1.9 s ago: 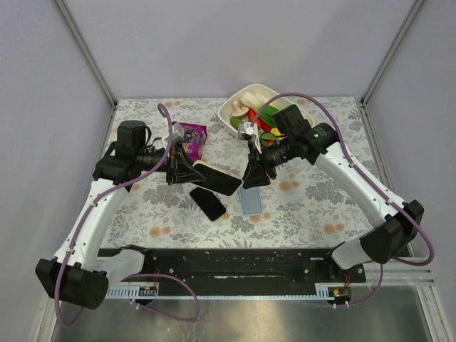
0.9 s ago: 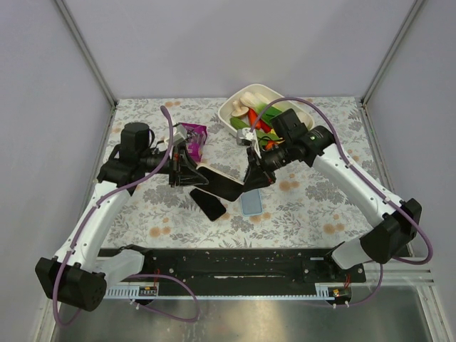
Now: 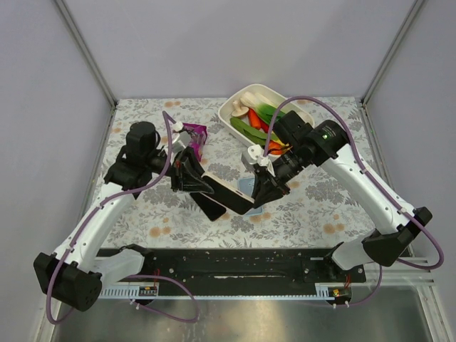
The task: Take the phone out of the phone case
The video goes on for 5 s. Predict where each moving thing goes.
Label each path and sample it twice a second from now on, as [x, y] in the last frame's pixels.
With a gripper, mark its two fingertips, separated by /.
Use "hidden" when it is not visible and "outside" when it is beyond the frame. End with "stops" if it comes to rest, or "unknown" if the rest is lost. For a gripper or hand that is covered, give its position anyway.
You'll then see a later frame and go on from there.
black phone in pale pink case: [229, 193] [232, 197] [233, 200] [233, 202] [232, 207] [223, 177] [218, 151] [218, 144] [221, 156] [225, 169] [229, 184]
left gripper: [214, 192]/[212, 187] [217, 195]/[215, 187] [221, 197]/[218, 186] [224, 199]/[221, 186] [229, 204]/[226, 189] [220, 171]/[216, 166] [214, 144]/[210, 146] [211, 145]/[206, 142] [211, 171]/[203, 157] [213, 187]/[206, 169] [216, 199]/[212, 179]
right gripper: [254, 207]/[253, 200] [258, 213]/[256, 206] [258, 219]/[255, 211] [256, 223]/[253, 215] [248, 220]/[246, 212] [242, 192]/[242, 177] [233, 167]/[237, 154] [230, 162]/[235, 155] [236, 169]/[240, 164] [241, 179]/[242, 173] [244, 189]/[244, 180]

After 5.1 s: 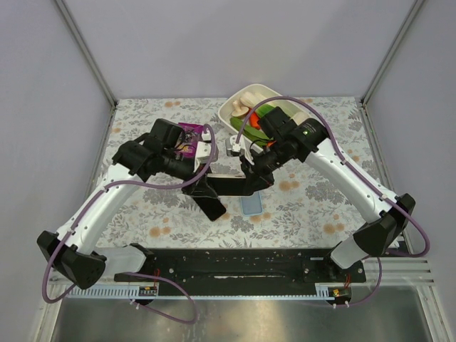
black phone in pale pink case: [230, 185] [220, 175] [210, 163] [206, 158] [207, 160] [208, 161] [208, 163] [210, 169] [212, 179] [215, 191] [217, 204]
left gripper: [217, 196]/[213, 183] [209, 187]/[205, 179] [203, 177]/[198, 171] [201, 174]/[195, 168] [201, 177]/[196, 171] [202, 178]/[196, 171] [203, 180]/[197, 172] [203, 185]/[198, 177] [205, 195]/[199, 185] [206, 207]/[201, 196] [206, 219]/[201, 207]
right gripper: [244, 190]/[244, 182] [241, 184]/[242, 166] [235, 173]/[237, 154] [231, 166]/[234, 150] [230, 166]/[233, 152] [231, 168]/[234, 155] [233, 173]/[236, 161] [236, 178]/[238, 168] [239, 188]/[240, 178] [243, 200]/[242, 189] [244, 217]/[243, 206]

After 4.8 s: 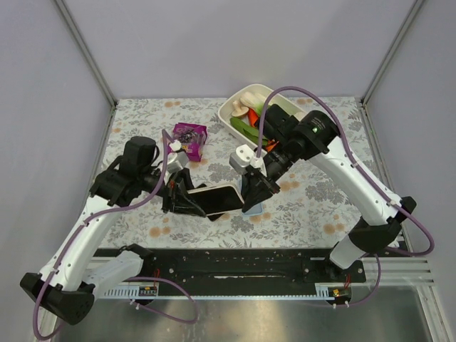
black phone in pale pink case: [216, 199] [218, 209] [219, 198] [217, 197] [218, 197] [221, 196] [226, 194] stops
left gripper: [206, 215]/[201, 204] [207, 222]/[202, 208] [207, 208]/[206, 195] [207, 204]/[207, 194] [207, 205]/[207, 194] [207, 205]/[205, 182] [204, 198]/[202, 172] [205, 194]/[204, 174] [212, 194]/[209, 179] [213, 189]/[211, 178] [212, 187]/[210, 179]
right gripper: [243, 211]/[242, 199] [244, 225]/[243, 211] [239, 218]/[237, 196] [229, 206]/[229, 190] [226, 202]/[227, 189] [229, 197]/[232, 189] [237, 196]/[239, 189] stops

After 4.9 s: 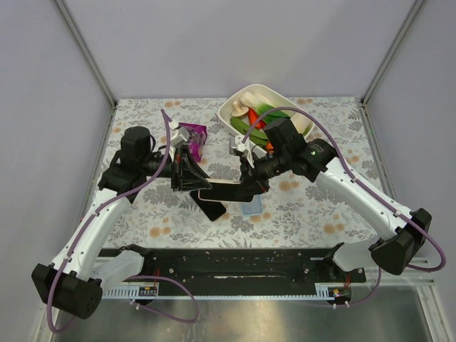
black phone in pale pink case: [226, 191] [228, 192] [228, 192] [229, 194] [231, 190] [233, 192] [234, 193] [234, 194] [234, 197] [235, 200] [236, 202]
left gripper: [212, 187]/[210, 179] [210, 191]/[211, 177] [210, 192]/[210, 179] [209, 186]/[209, 180] [212, 182]/[213, 178] [212, 185]/[214, 181] [213, 187]/[214, 183] [212, 189]/[214, 184] [212, 191]/[214, 187] stops
right gripper: [237, 194]/[241, 187] [238, 195]/[242, 188] [238, 195]/[242, 188] [239, 197]/[243, 190] [241, 193]/[245, 186] [244, 193]/[246, 187] [246, 194]/[249, 188] [246, 194]/[249, 188] [247, 196]/[249, 189] [247, 201]/[249, 193] [247, 204]/[249, 196]

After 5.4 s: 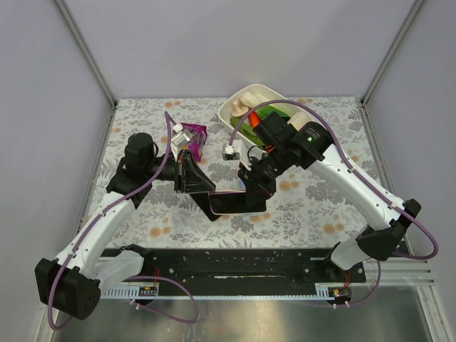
black phone in pale pink case: [237, 203] [238, 204] [239, 204] [239, 199] [237, 190] [234, 163] [231, 161] [229, 154] [228, 150] [231, 165] [234, 182]
left gripper: [214, 190]/[215, 187] [216, 192]/[217, 182] [215, 196]/[218, 181] [215, 199]/[218, 184] [217, 205]/[221, 189] [215, 219]/[224, 205] [208, 198]/[209, 181] [216, 182]/[212, 163] [219, 165]/[216, 143] [226, 164]/[225, 147] [233, 163]/[234, 153]
right gripper: [248, 207]/[249, 198] [247, 207]/[249, 199] [247, 205]/[249, 197] [242, 196]/[246, 190] [236, 184]/[240, 178] [236, 156]/[240, 153] [234, 155]/[239, 152] [231, 149]/[237, 146] [227, 144]/[234, 142] [230, 159]/[235, 156] [232, 176]/[237, 171]

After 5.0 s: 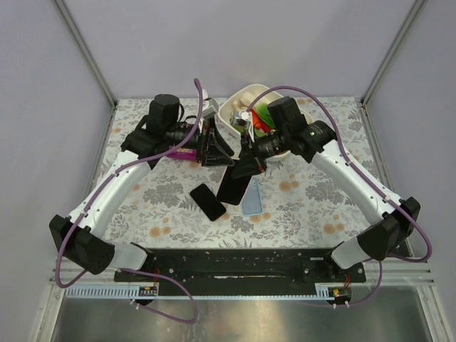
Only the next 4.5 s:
black phone in pale pink case: [234, 183] [235, 183] [230, 180] [225, 174] [226, 178] [228, 181] [227, 181] [215, 164] [211, 157] [212, 155]
left gripper: [234, 163]/[234, 154] [236, 164]/[235, 158] [229, 161]/[227, 155] [223, 157]/[221, 149] [231, 171]/[227, 154] [234, 174]/[229, 158] [233, 169]/[228, 158] [215, 152]/[211, 146] [209, 143]/[205, 140] [210, 140]/[206, 138]
right gripper: [232, 177]/[237, 172] [234, 178]/[238, 172] [231, 179]/[236, 169] [228, 177]/[233, 169] [230, 180]/[234, 173] [232, 183]/[236, 175] [232, 185]/[237, 171] [229, 180]/[231, 163] [227, 179]/[229, 163] [228, 178]/[230, 167]

